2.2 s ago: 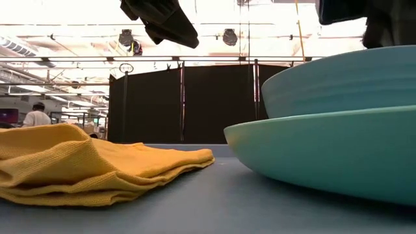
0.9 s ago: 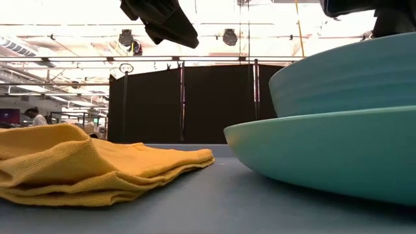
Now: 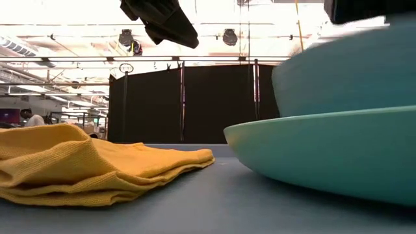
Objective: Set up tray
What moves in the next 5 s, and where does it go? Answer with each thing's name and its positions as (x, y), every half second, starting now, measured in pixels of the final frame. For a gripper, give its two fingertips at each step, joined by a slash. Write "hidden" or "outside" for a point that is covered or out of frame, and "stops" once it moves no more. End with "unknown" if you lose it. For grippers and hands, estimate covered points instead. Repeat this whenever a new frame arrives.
blue ribbed bowl: (355, 83) (350, 73) (350, 73) (350, 73) (350, 73) (351, 74) (354, 78) stops
yellow cloth napkin: (88, 166) (88, 166) (88, 166) (88, 166) (94, 167) (127, 176) (151, 170) (140, 167) (136, 167) stops
robot's left gripper: (197, 46)/(196, 39) (195, 48)/(193, 42) (159, 75)/(156, 70) (119, 139)/(118, 139) (103, 175)/(103, 175) (153, 179)/(153, 179) (170, 175)/(169, 174) (184, 95)/(183, 94) (189, 63)/(190, 59) (195, 48)/(191, 27) (162, 23)/outside
robot's right gripper: outside (375, 46)/(375, 46) outside outside outside outside outside outside (250, 6)/(248, 20) (255, 55)/(257, 59) (275, 86)/(278, 88)

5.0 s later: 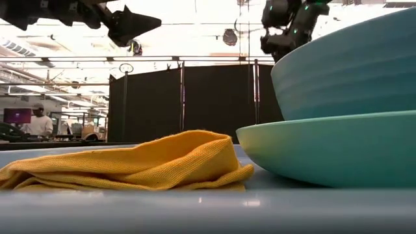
robot's left gripper: (162, 23)/outside (159, 26)/outside (160, 34)/(147, 9) (160, 35)/(147, 11) (159, 36)/(146, 12) (159, 37)/(146, 14) (159, 38)/(146, 15) (159, 38)/(146, 16) (159, 39)/(146, 17) (158, 42)/(145, 21) (158, 43)/(144, 22)
robot's right gripper: (275, 86)/(278, 88) (297, 119)/(299, 120) (296, 130)/(299, 131) (298, 139)/(301, 140) (300, 143)/(302, 143) (303, 146)/(306, 146) (303, 150)/(305, 150) (302, 150)/(303, 150) (298, 146)/(298, 146) (288, 129)/(288, 129) (276, 110)/(276, 110)

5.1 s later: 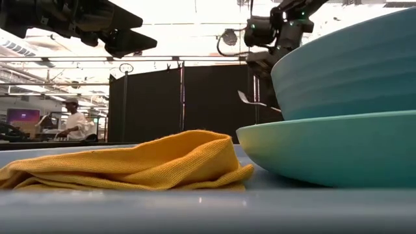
fork with orange handle: (266, 105) (236, 88) (205, 71) (179, 55) (172, 43) (167, 34) (162, 28) (157, 22) (153, 19) stops
robot's left gripper: (157, 44)/(143, 24) (153, 46)/(136, 27) (145, 56)/(122, 40) (139, 74)/(122, 57) (147, 66)/(140, 40) (153, 57)/(147, 25) (145, 63)/(150, 43) (135, 45)/(148, 35) (154, 34)/(166, 29) (153, 37)/(159, 36) (159, 36)/(160, 36)
robot's right gripper: (269, 108)/(269, 108) (237, 87)/(237, 87) (199, 86)/(199, 86) (176, 50)/(176, 50) (166, 31)/(166, 31) (163, 24)/(163, 24) (162, 8)/(162, 8) (160, 5)/(160, 5) (159, 10)/(159, 10) stops

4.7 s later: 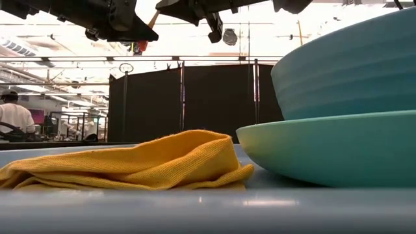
fork with orange handle: (153, 21) (152, 19) (150, 10) (147, 7) hidden hidden (140, 32) (131, 21) (107, 68) (107, 81) (138, 89)
robot's left gripper: (155, 37)/(159, 36) (160, 34)/(161, 34) (165, 19)/(165, 18) (164, 10)/(164, 9) outside (163, 20)/(164, 19) (177, 27)/(177, 25) outside (106, 94)/(106, 92) (114, 140)/(115, 139) (156, 120)/(158, 115)
robot's right gripper: (159, 9)/(159, 9) (158, 7)/(158, 7) outside outside (212, 6)/(216, 11) outside outside outside outside outside outside

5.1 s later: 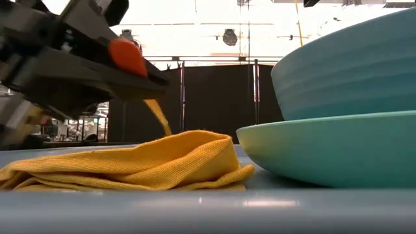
yellow cloth napkin: (136, 167) (136, 167) (139, 167) (145, 167) (145, 167) (146, 167) (146, 167) (148, 167) (151, 167) (151, 167) (155, 167)
fork with orange handle: (144, 91) (150, 88) (156, 93) (161, 96) (154, 117) (139, 114) (144, 117) (145, 109) (142, 107) (150, 92) (148, 92)
robot's left gripper: (162, 120)/(165, 112) (173, 82)/(176, 72) (176, 95)/(180, 85) (179, 99)/(184, 88) (171, 120)/(192, 57) (138, 124)/outside (147, 120)/outside (156, 114)/outside (87, 149)/(164, 31) (130, 39)/outside (66, 60)/outside

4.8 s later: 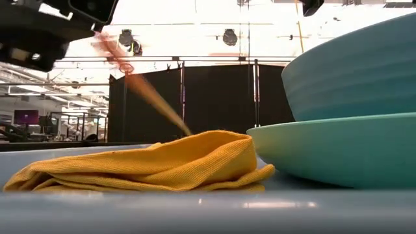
yellow cloth napkin: (151, 167) (160, 168) (164, 168) stops
robot's left gripper: (96, 34)/outside (134, 41)/outside outside outside outside outside outside outside outside outside outside
robot's right gripper: outside outside/(251, 3) (240, 46)/(239, 59) (222, 88)/(223, 99) (216, 97)/(218, 108) (217, 121)/(220, 131) (213, 126)/(215, 137) (206, 122)/(209, 134) (205, 127)/(206, 128) (212, 133)/(215, 142) (207, 120)/(214, 135)

